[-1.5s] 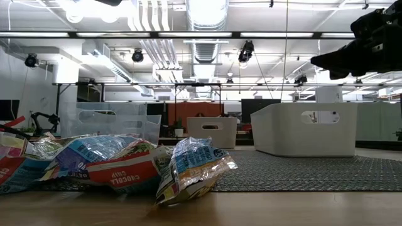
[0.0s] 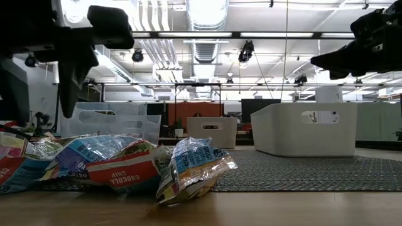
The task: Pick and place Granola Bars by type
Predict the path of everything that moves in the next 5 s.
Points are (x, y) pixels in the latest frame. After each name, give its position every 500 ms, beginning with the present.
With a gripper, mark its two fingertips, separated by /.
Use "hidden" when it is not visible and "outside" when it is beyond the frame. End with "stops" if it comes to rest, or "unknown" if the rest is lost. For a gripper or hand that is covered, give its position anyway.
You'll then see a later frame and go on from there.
blue and tan granola bar packet: hidden hidden hidden hidden (8, 151) (28, 94) (69, 60) (118, 32) (168, 13) (211, 4) (253, 8)
red chocolate chip granola bar packet: (30, 163) (30, 163) (30, 163) (30, 163) (35, 163) (39, 163) stops
robot's left gripper: (71, 113)/(34, 121) (68, 143)/(31, 151) (64, 157)/(27, 165) (58, 160)/(28, 166) (47, 162)/(42, 163) (72, 111)/(68, 112) (107, 72)/(104, 73) (119, 72)/(116, 72) (174, 31)/(172, 31) (208, 16)/(206, 16) (252, 25)/(252, 24)

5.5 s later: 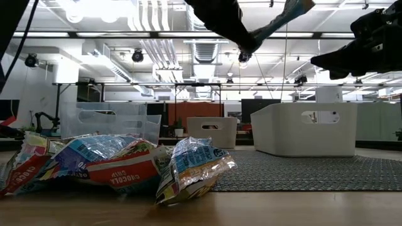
blue and tan granola bar packet: (281, 20) (280, 28) (291, 43) (311, 61) (310, 74) (309, 87) (308, 88) (307, 89) (307, 101) (306, 119) (305, 130)
robot's left gripper: (252, 43)/(252, 43) (251, 47)/(251, 47) (268, 61)/(268, 60) (280, 74)/(280, 74) (275, 84)/(276, 84) (277, 99)/(277, 99) (278, 97)/(279, 97) (277, 103)/(278, 103) (279, 102)/(279, 102) (277, 104)/(277, 103) (274, 105)/(279, 103)

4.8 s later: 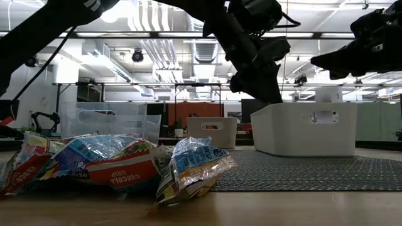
robot's left gripper: (276, 104)/(278, 103) (273, 105)/(279, 103) (268, 86)/(273, 81) (251, 67)/(254, 61) (218, 47)/(219, 38) (171, 23)/(160, 14) (149, 8)/(131, 1) (124, 20)/(104, 16) (94, 7)/outside (81, 13)/(32, 15) (110, 60)/(67, 67)

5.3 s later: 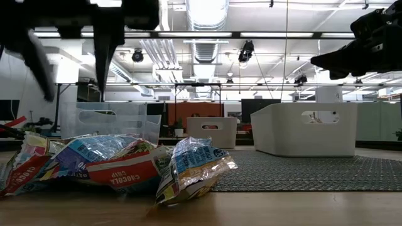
red chocolate chip granola bar packet: (39, 163) (39, 163) (32, 163) (25, 164) (24, 163) (28, 163) (30, 161) (37, 136) (50, 90) hidden (207, 2)
purple and blue granola bar packet: (90, 159) (90, 159) (84, 158) (79, 158) (80, 159) (84, 160) stops
robot's left gripper: (102, 91)/(59, 99) (108, 119)/(70, 129) (111, 141)/(72, 150) (109, 155)/(70, 164) (100, 156)/(77, 161) (90, 159)/(67, 163) (84, 160)/(64, 163) (91, 144)/(77, 147) (104, 102)/(91, 103) (171, 15)/(162, 14) outside

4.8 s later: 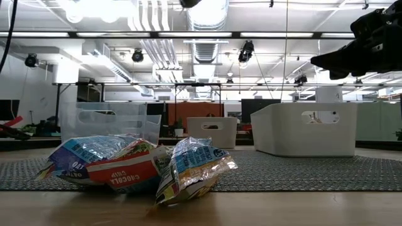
red chocolate chip granola bar packet: hidden (209, 2) (220, 1) (193, 7) (159, 20) (140, 57) (123, 86) (111, 96) (108, 122) (104, 134) (104, 136)
robot's left gripper: outside outside outside (181, 26)/(177, 24) (147, 36)/(144, 34) (131, 68)/(128, 67) (107, 92)/(105, 91) (99, 97)/(97, 96) (100, 105)/(97, 103) (100, 105)/(97, 103) (121, 77)/(118, 71)

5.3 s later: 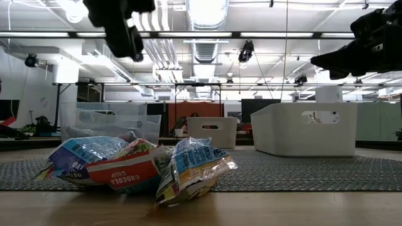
purple and blue granola bar packet: (87, 159) (87, 159) (87, 159) (87, 159) (87, 159) (87, 159) (88, 158) (85, 159) (85, 160) (84, 160) (77, 158)
robot's left gripper: (138, 51)/(132, 40) (142, 19)/outside outside outside (135, 34)/(78, 21) (148, 94)/(96, 98) (144, 136)/(95, 145) (140, 153)/(92, 163) (143, 156)/(96, 168) (134, 161)/(96, 170) (122, 165)/(96, 170)

